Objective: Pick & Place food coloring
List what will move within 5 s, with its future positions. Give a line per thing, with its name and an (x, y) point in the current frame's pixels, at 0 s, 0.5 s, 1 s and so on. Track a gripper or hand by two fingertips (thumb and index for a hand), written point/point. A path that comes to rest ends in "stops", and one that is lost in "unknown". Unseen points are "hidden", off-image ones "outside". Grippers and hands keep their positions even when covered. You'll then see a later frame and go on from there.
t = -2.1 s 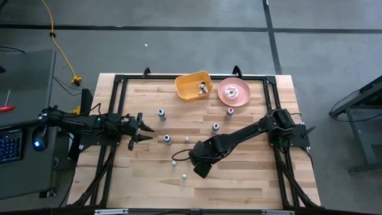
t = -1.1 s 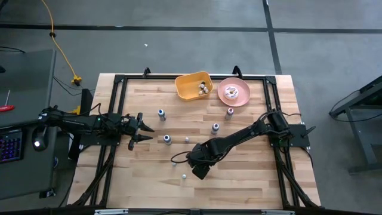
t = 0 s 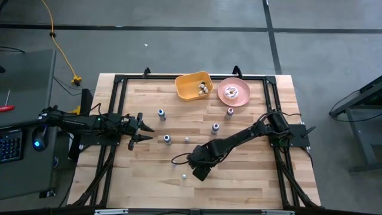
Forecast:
hand on the left: outside outside outside outside outside outside outside (189, 208)/(196, 191) (189, 203)/(196, 186) (189, 199)/(195, 184) (186, 203)/(193, 188)
robot's right gripper: (205, 169)/(208, 164) (205, 167)/(208, 163) (207, 166)/(208, 165) (199, 162)/(200, 160) (188, 135)/(189, 133) (189, 99)/(190, 97) (200, 67)/(200, 65) (194, 67)/(196, 65) (197, 79)/(198, 78) (198, 80)/(200, 79) (200, 86)/(200, 85)

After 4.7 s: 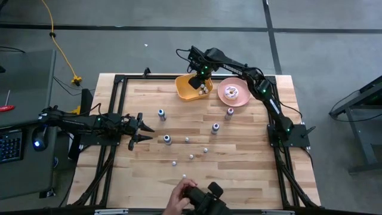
robot's right gripper: (200, 83)/(201, 82) (200, 87)/(200, 86) (199, 89)/(200, 87) (200, 90)/(201, 88) (201, 90)/(202, 88) (201, 91)/(202, 88) (198, 86)/(199, 82) (194, 89)/(195, 85) (209, 105)/(209, 100) (228, 128)/(227, 123) (220, 151)/(221, 146)

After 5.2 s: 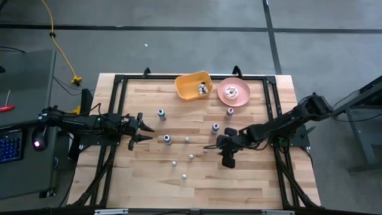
small white-capped food coloring bottle: (205, 150) (205, 150) (205, 150) (205, 150) (205, 150) (205, 150) (205, 150) (205, 150) (199, 144) (195, 132) (194, 97)
robot's right gripper: (219, 154)/(219, 150) (209, 152)/(209, 147) (208, 152)/(208, 148) (208, 152)/(207, 148) (207, 152)/(207, 147) (205, 153)/(205, 148) (205, 152)/(205, 148) (204, 151)/(204, 148) (200, 151)/(200, 149) (193, 132)/(193, 130) (192, 98)/(192, 96)

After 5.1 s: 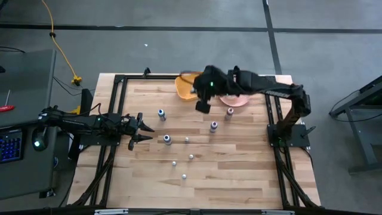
hand on the left: outside outside outside (193, 213)/(201, 198) (192, 211)/(201, 196) (191, 208)/(200, 194) (191, 206)/(200, 192) (192, 202)/(200, 189) (192, 198)/(200, 185) (193, 197)/(201, 183) (194, 195)/(202, 181)
robot's right gripper: (193, 92)/(194, 90) (194, 78)/(195, 77) (192, 81)/(193, 79) (197, 81)/(198, 80) (200, 87)/(200, 85) (196, 85)/(197, 83) (195, 86)/(195, 84) (197, 87)/(198, 85) stops

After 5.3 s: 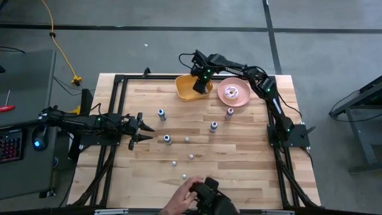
hand on the left: (195, 194)/(203, 180) (196, 193)/(203, 180) (196, 193)/(204, 180) (196, 194)/(203, 181) (198, 208)/(203, 190) outside outside outside outside outside outside
robot's right gripper: (198, 86)/(199, 84) (198, 87)/(199, 85) (198, 87)/(199, 85) (198, 88)/(200, 84) (193, 86)/(194, 81) (191, 87)/(191, 82) (193, 104)/(192, 98) (199, 126)/(197, 121) (195, 134)/(193, 129) (189, 140)/(187, 135) (187, 141)/(186, 136)

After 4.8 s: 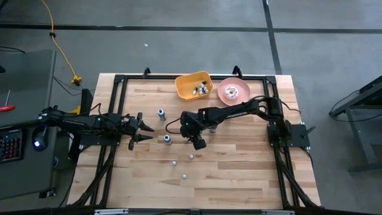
robot's right gripper: (188, 141)/(186, 136) (188, 141)/(186, 136) (187, 142)/(186, 137) (187, 141)/(185, 138) (187, 141)/(186, 139) (185, 138)/(184, 136) (182, 125)/(181, 122) (179, 105)/(179, 103) (187, 79)/(188, 77) (192, 73)/(194, 72) (196, 76)/(197, 75)

